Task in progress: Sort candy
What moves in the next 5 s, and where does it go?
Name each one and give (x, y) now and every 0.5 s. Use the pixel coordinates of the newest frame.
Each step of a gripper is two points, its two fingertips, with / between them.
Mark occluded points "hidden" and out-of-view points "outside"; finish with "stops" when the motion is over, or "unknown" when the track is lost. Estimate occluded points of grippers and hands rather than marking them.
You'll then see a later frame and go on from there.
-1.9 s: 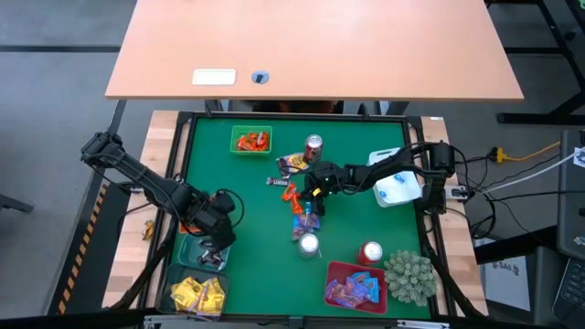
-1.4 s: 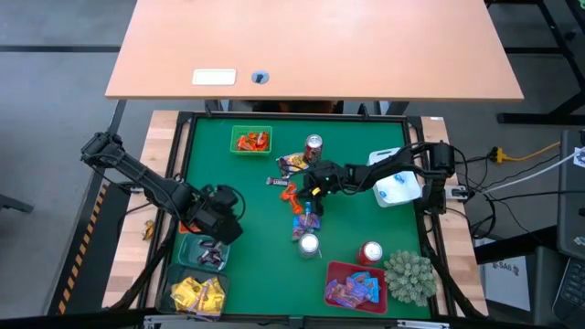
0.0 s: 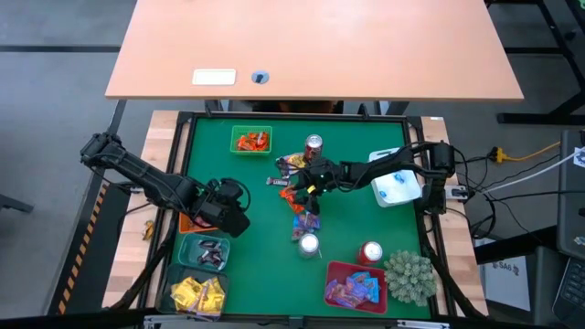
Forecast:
orange wrapped candy: (294, 204) (294, 204) (288, 198) (275, 181) (263, 164) (253, 144) stops
robot's left gripper: (241, 205)/(245, 210) (241, 205)/(245, 210) (242, 205)/(245, 210) (243, 203)/(246, 208) (250, 198)/(253, 203) (250, 197)/(254, 202) (251, 195)/(254, 200) (253, 183)/(258, 190) (274, 177)/(278, 186) stops
robot's right gripper: (293, 202)/(293, 190) (293, 210)/(293, 197) (294, 207)/(294, 202) (282, 203)/(282, 201) (262, 179)/(262, 176) (252, 145)/(252, 142) (255, 137)/(258, 129) (266, 138)/(268, 127) (306, 148)/(306, 135) (318, 157)/(318, 145) (320, 173)/(319, 162)

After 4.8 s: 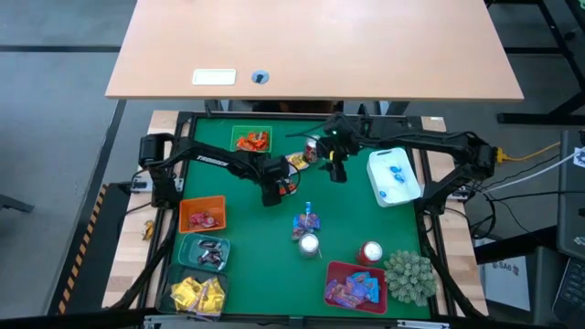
robot's left gripper: (275, 179)/(277, 188) (279, 177)/(281, 185) (278, 176)/(280, 184) (277, 182)/(278, 186) (280, 181)/(280, 184) (277, 181)/(278, 183) (257, 210)/(257, 212) (222, 242)/(223, 245) (211, 251)/(211, 255) (210, 248)/(212, 258) (217, 246)/(220, 255)
robot's right gripper: (319, 169)/(318, 158) (319, 172)/(318, 161) (319, 172)/(318, 162) (319, 172)/(318, 162) (319, 172)/(318, 162) (320, 173)/(319, 162) (323, 177)/(322, 167) (313, 188)/(310, 178) (300, 188)/(298, 176) (296, 193)/(294, 182) (293, 193)/(292, 182)

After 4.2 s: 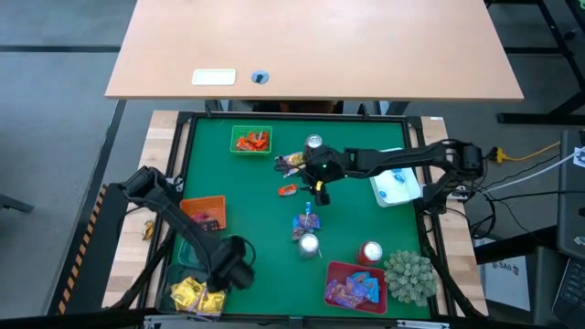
orange and white wrapped candy: (288, 190) (287, 191) (286, 191) (282, 190) (262, 163) (248, 140) (248, 136) stops
robot's left gripper: (208, 252)/(209, 259) (213, 246)/(216, 256) (219, 247)/(221, 257) (223, 243)/(226, 253) (225, 244)/(228, 253) (227, 243)/(230, 253) (232, 241)/(235, 251) (235, 239)/(238, 248) (272, 217)/(272, 227) (288, 219)/(287, 228) (295, 224)/(293, 232)
robot's right gripper: (300, 190)/(298, 178) (294, 195)/(292, 184) (294, 192)/(292, 182) (290, 187)/(290, 187) (268, 165)/(268, 164) (255, 132)/(256, 131) (251, 129)/(252, 128) (256, 131)/(258, 123) (284, 130)/(285, 121) (320, 127)/(322, 118) (322, 130)/(324, 121)

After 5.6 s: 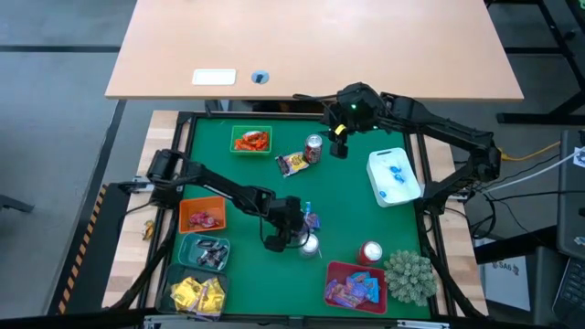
blue and purple candy packet: hidden hidden hidden (313, 202) (323, 203) (335, 219) (336, 252) (348, 270) (344, 277) (341, 284) (339, 287)
purple candy packet: (310, 221) (311, 217) (314, 205) (317, 193) stops
blue lollipop: (308, 213) (308, 208) (313, 197) (317, 186) stops
robot's left gripper: (300, 228)/(297, 236) (299, 225)/(298, 229) (302, 218)/(302, 218) (308, 207)/(308, 207) (319, 203)/(319, 203) (332, 223)/(332, 223) (329, 259)/(329, 259) (347, 273)/(347, 273) (353, 275)/(353, 278) (354, 269)/(353, 275) (338, 237)/(337, 244)
robot's right gripper: (319, 133)/(321, 124) (323, 136)/(324, 128) (341, 144)/(342, 136) (341, 166)/(341, 158) (350, 179)/(351, 170) (349, 176)/(350, 168) (346, 175)/(348, 167) (341, 174)/(343, 166) stops

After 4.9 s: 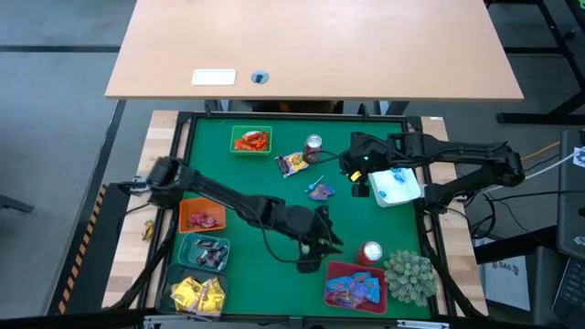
blue lollipop: (314, 185) (314, 185) (314, 185) (314, 186) (312, 186) (313, 182) (324, 175) hidden hidden hidden (389, 188)
robot's left gripper: (343, 247)/(342, 253) (304, 201)/(304, 207) (289, 197)/(290, 203) (290, 196)/(291, 202) (290, 196)/(291, 202) (290, 190)/(291, 196) (290, 174)/(291, 180) (289, 167)/(291, 173) (289, 167)/(291, 173) (289, 166)/(291, 172) (285, 151)/(290, 161)
robot's right gripper: (340, 173)/(341, 164) (326, 170)/(326, 162) (316, 180)/(315, 173) (315, 185)/(313, 178) (316, 187)/(314, 181) (316, 185)/(316, 184) (330, 178)/(330, 178) (379, 172)/(379, 172) (392, 175)/(393, 174) (389, 177)/(395, 169) (380, 176)/(386, 166)

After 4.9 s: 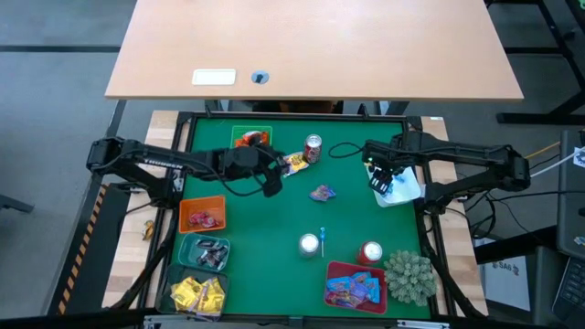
dark mini chocolate bar: (282, 167) hidden hidden hidden hidden hidden (275, 189) hidden hidden hidden (206, 257)
robot's left gripper: (286, 155)/(290, 164) (284, 149)/(291, 159) (282, 162)/(289, 169) (282, 168)/(288, 175) (278, 177)/(281, 181) (280, 178)/(280, 178) (279, 194)/(279, 194) (214, 241)/(214, 241) (196, 247)/(197, 249) (208, 241)/(210, 248) (223, 236)/(225, 242)
robot's right gripper: (380, 176)/(387, 166) (371, 173)/(378, 163) (367, 171)/(374, 162) (367, 171)/(374, 162) (367, 171)/(374, 162) (365, 171)/(372, 162) (359, 173)/(365, 164) (354, 171)/(361, 162) (335, 173)/(340, 163) (326, 191)/(327, 181) (325, 196)/(325, 186)

